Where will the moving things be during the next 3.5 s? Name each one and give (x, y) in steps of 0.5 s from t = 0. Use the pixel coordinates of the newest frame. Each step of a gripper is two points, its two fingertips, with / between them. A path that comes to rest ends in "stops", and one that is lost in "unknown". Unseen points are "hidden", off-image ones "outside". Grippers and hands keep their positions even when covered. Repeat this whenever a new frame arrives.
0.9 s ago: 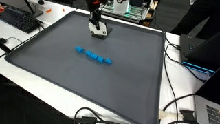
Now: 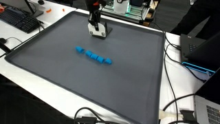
gripper: (98, 30)/(98, 31) (98, 30)/(98, 31) (98, 30)/(98, 31) (98, 30)/(98, 31) (98, 28)/(95, 32) (96, 21)/(91, 27) (91, 9)/(88, 15) (86, 2)/(90, 8)

